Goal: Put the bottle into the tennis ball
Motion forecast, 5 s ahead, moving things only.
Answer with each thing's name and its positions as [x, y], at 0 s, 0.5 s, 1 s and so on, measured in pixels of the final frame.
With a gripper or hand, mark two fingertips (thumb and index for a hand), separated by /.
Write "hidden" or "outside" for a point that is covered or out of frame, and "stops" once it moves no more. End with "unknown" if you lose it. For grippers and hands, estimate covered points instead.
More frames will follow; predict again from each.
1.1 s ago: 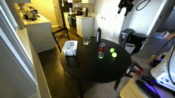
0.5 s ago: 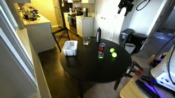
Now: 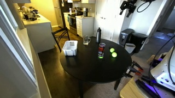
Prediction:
human hand: outside outside [168, 37]/[165, 40] [165, 43]/[162, 46] outside outside outside outside outside outside outside
gripper: [127, 17]/[121, 15] [135, 22]/[129, 18] [135, 29]/[130, 24] [130, 33]/[124, 30] [128, 40]/[122, 37] [128, 40]/[122, 38] [127, 42]/[121, 40] [120, 45]/[115, 44] [115, 46]/[111, 44] [115, 50]/[110, 48] [114, 51]/[110, 49]

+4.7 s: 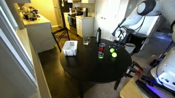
yellow-green tennis ball: [112, 50] [111, 50] [110, 47] [107, 44] [102, 41] [101, 38] [101, 40] [101, 43] [102, 46] [101, 49] [101, 52]
gripper: [115, 51]/[110, 49] [114, 50]/[110, 49] [113, 49]/[110, 47] [109, 44]/[106, 42] [104, 42]/[101, 40] [103, 39]/[100, 37] [103, 39]/[100, 36] [104, 41]/[101, 39] [105, 42]/[101, 39] stops

